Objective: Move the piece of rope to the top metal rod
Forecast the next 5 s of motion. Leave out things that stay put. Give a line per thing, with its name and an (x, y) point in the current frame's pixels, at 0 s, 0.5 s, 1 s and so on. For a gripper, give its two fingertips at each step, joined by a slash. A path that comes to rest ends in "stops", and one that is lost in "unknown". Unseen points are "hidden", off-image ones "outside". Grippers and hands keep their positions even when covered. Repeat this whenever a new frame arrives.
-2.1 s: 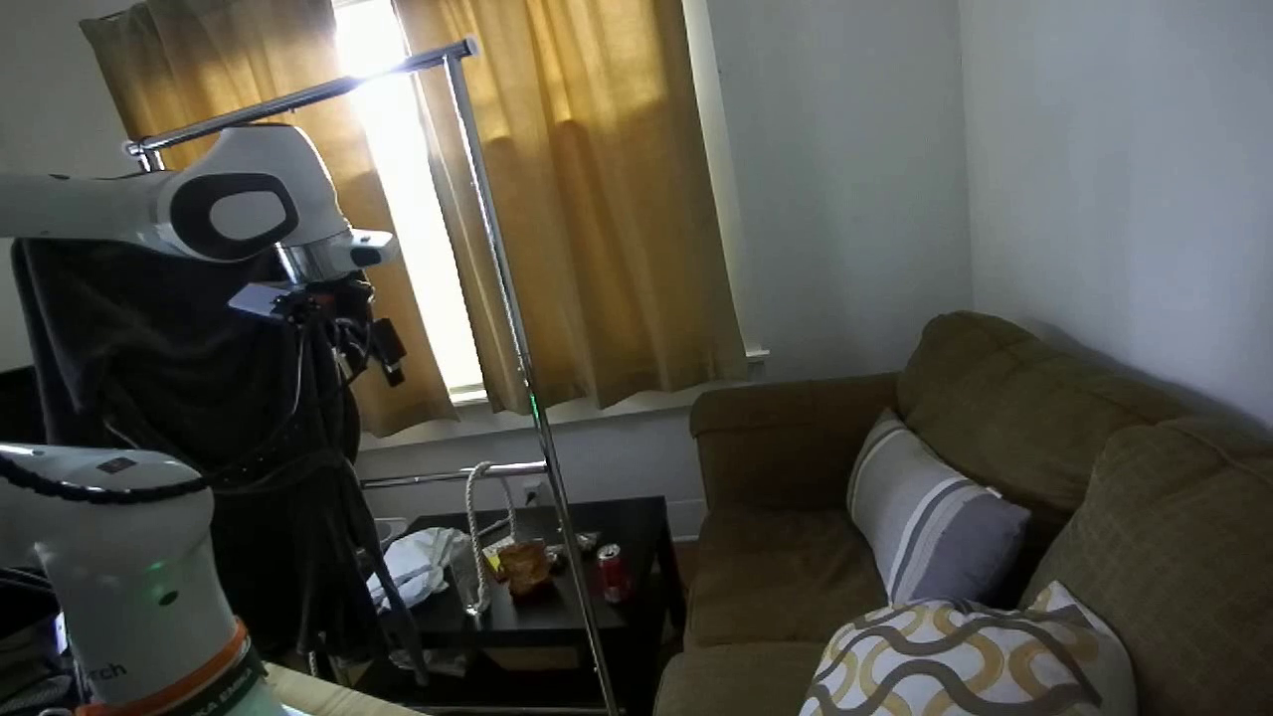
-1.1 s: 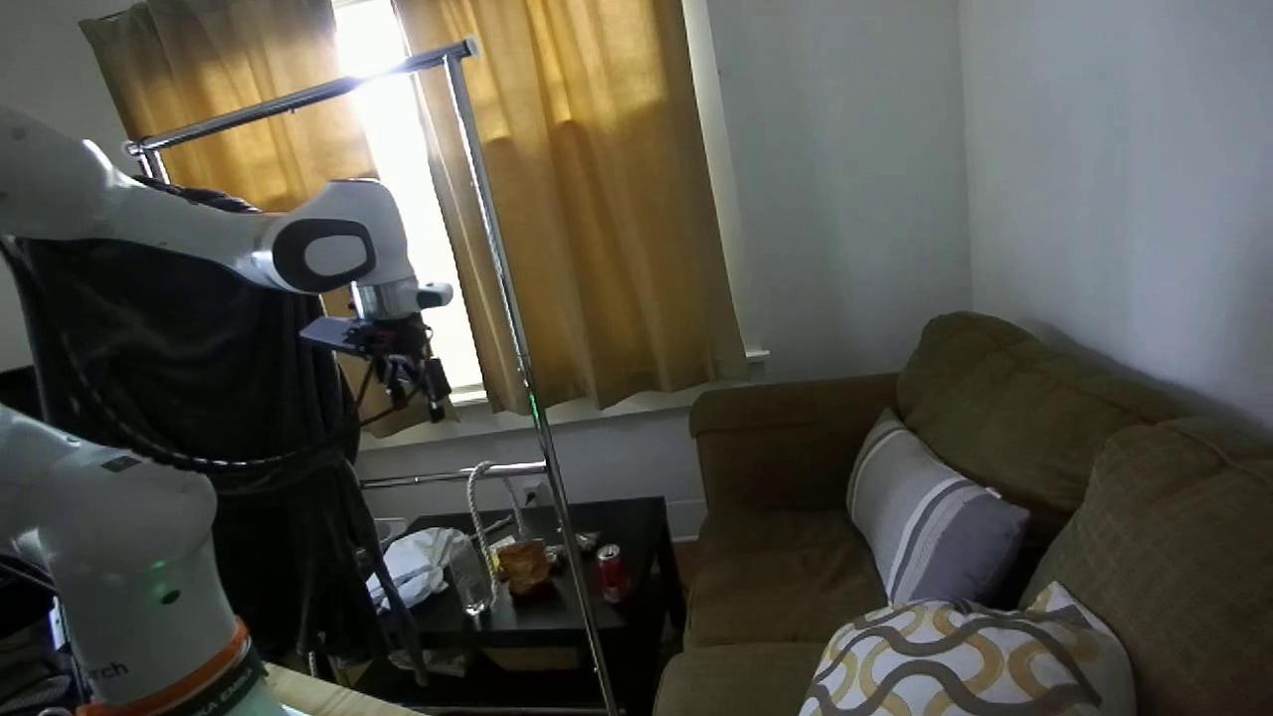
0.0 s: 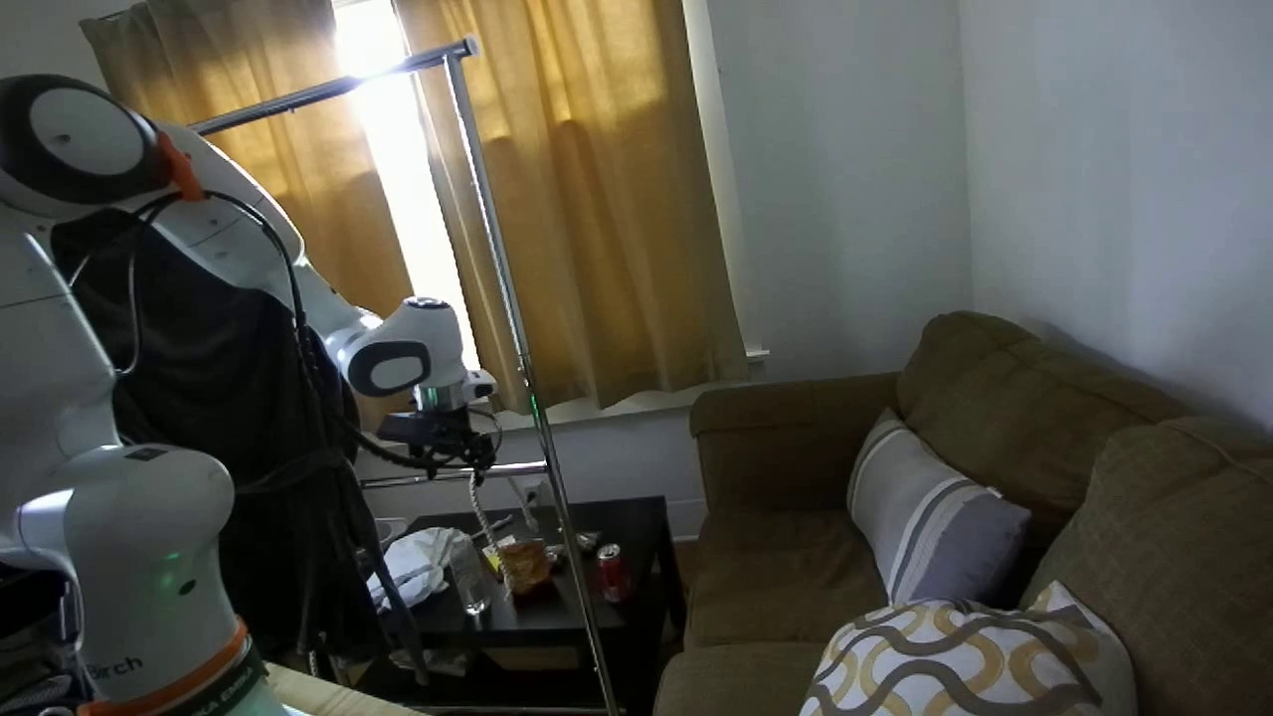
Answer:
gripper: (478, 483)/(434, 478) (482, 489)/(438, 483) (476, 522)/(431, 519) (486, 515)/(446, 514) (496, 516)/(456, 517) (501, 527)/(461, 529) (508, 541)/(468, 544) stops

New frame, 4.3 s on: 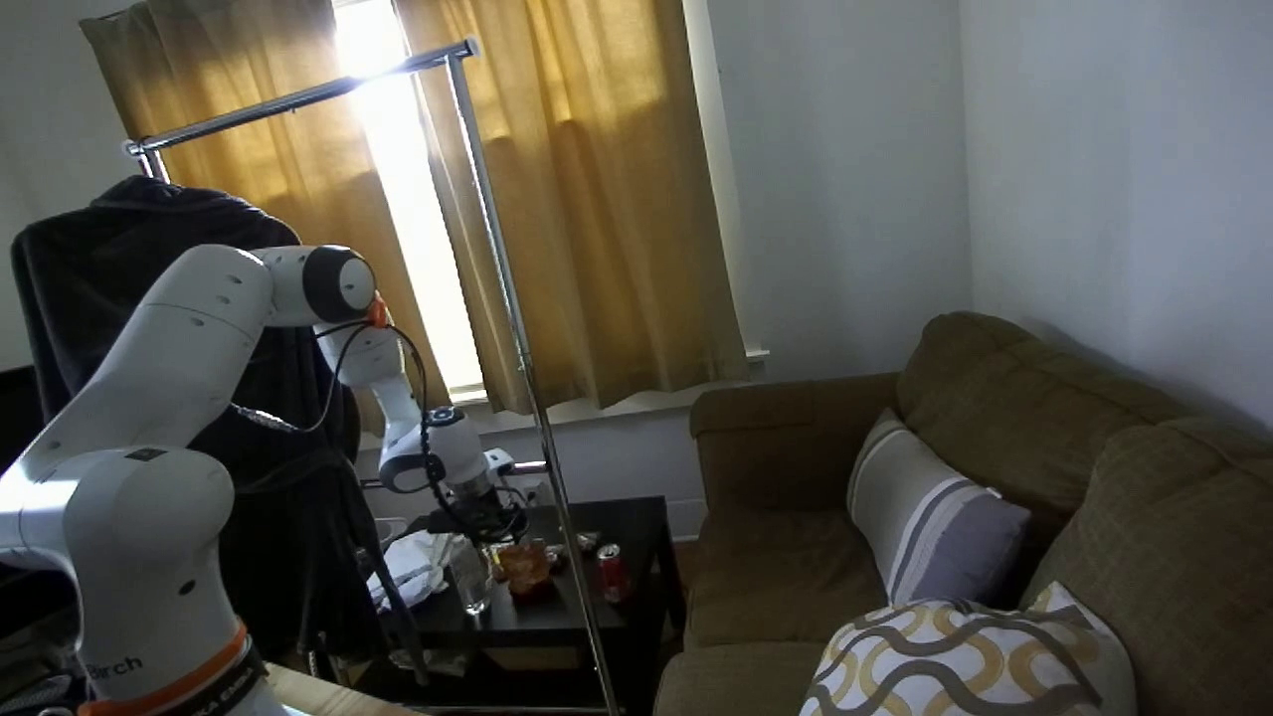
gripper: (517, 540)/(479, 544) (514, 545)/(478, 543) (503, 547)/(483, 545) (494, 548)/(494, 548) (490, 558)/(490, 558) (494, 567)/(477, 569) (497, 552)/(459, 554) (501, 546)/(464, 548) (504, 545)/(468, 545) (498, 549)/(476, 548) (492, 550)/(487, 550)

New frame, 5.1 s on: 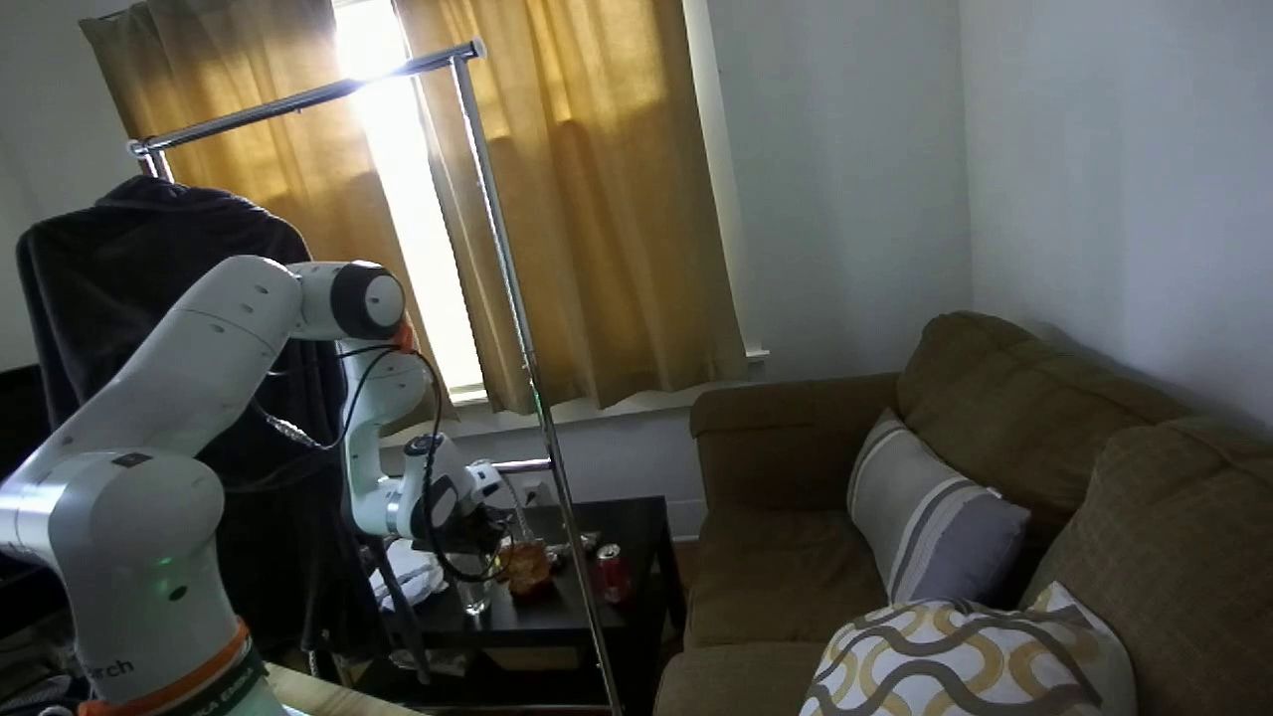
white rope: (503, 523) (508, 521) (493, 527) (499, 517) (489, 492) (481, 451) (472, 420) (464, 398) (446, 372) (417, 334) (398, 297)
gripper: (492, 551)/(488, 550) (493, 566)/(488, 566) (483, 544)/(478, 545) (478, 494)/(473, 496) (476, 440)/(472, 444) (469, 392)/(465, 395) (464, 347)/(462, 351) (461, 342)/(458, 347) (445, 312)/(443, 317) (421, 268)/(419, 272) (401, 216)/(399, 220)

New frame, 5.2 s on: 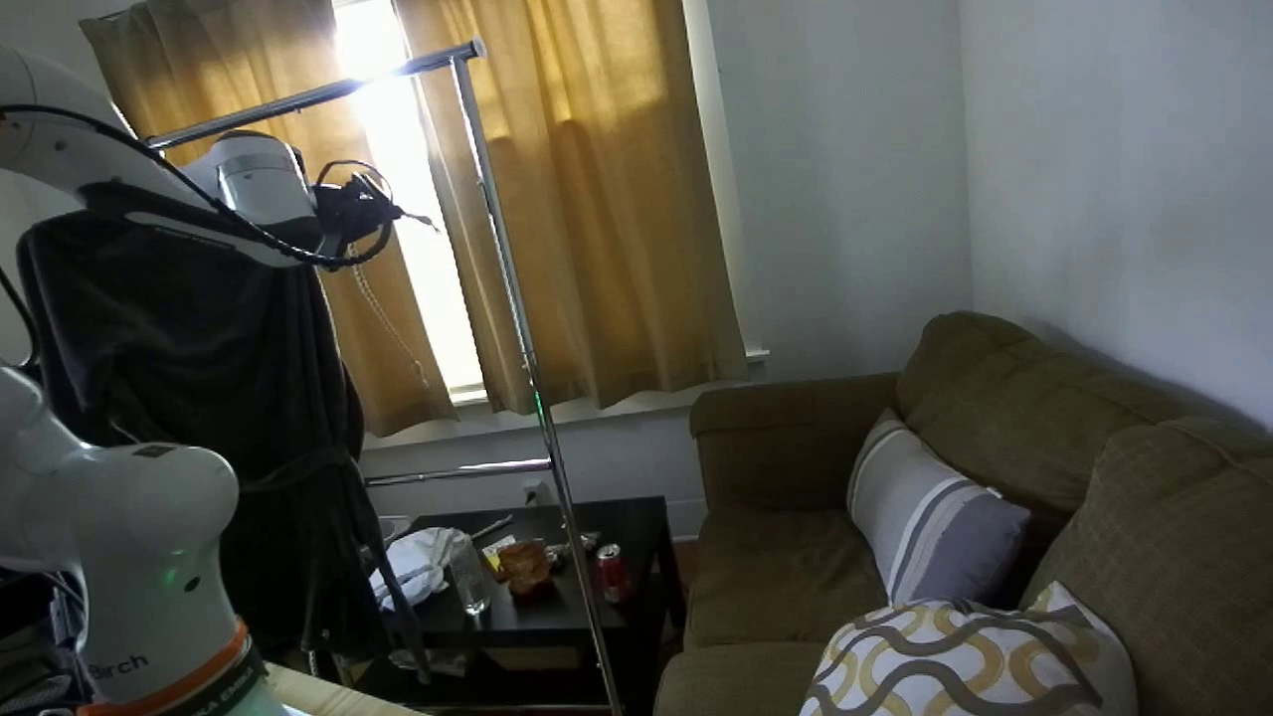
white rope: (392, 282) (378, 256) (363, 230) (348, 203) (324, 178) (299, 152) (298, 146) (305, 141) (325, 121) (343, 115) (358, 115)
gripper: (400, 210)/(398, 215) (389, 189)/(387, 194) (374, 154)/(372, 158) (364, 115)/(362, 119) (336, 81)/(335, 86) (308, 43)/(306, 49) (312, 43)/(310, 48) (321, 38)/(319, 43) (344, 32)/(341, 36) (370, 38)/(366, 41) (397, 49)/(394, 51)

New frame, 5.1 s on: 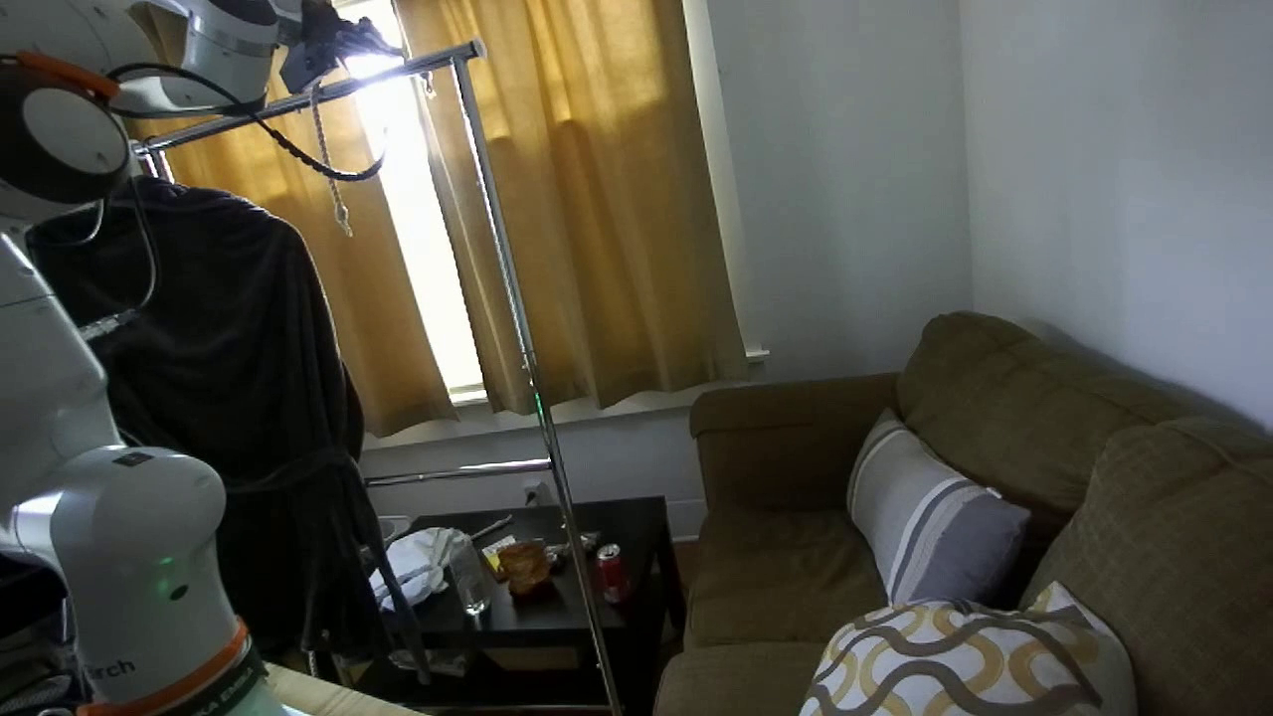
white rope: (360, 115) (368, 116) (374, 118) (372, 122) (371, 126) (371, 129) (376, 130) (382, 131) (381, 133) (364, 139) (360, 139)
gripper: (400, 52)/(397, 55) (417, 72)/(413, 74) (424, 69)/(410, 78) (426, 66)/(404, 82) (429, 75)/(406, 94) (428, 75)/(404, 92) (431, 75)/(405, 89) (426, 71)/(409, 80) (423, 59)/(397, 72) (404, 40)/(376, 54) (373, 26)/(345, 40)

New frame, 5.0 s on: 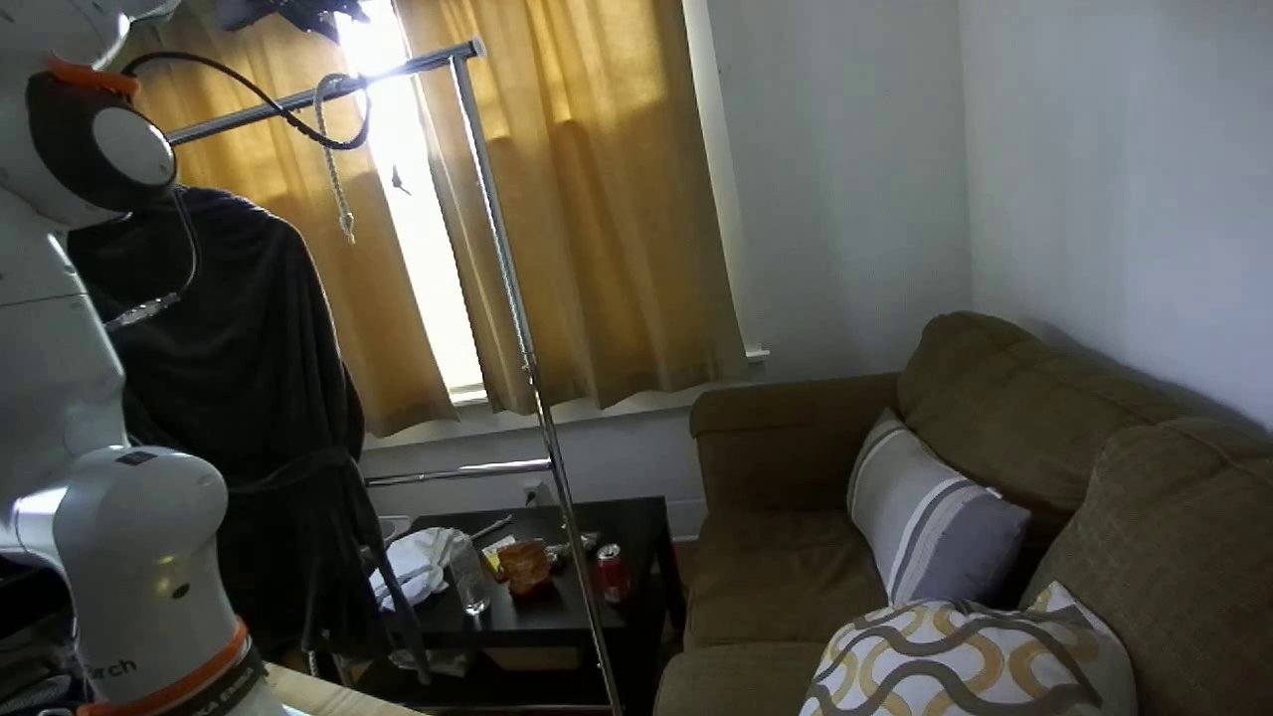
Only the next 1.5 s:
gripper: (373, 26)/(345, 40) (338, 22)/(309, 35) (336, 36)/(309, 53) (326, 51)/(294, 63)

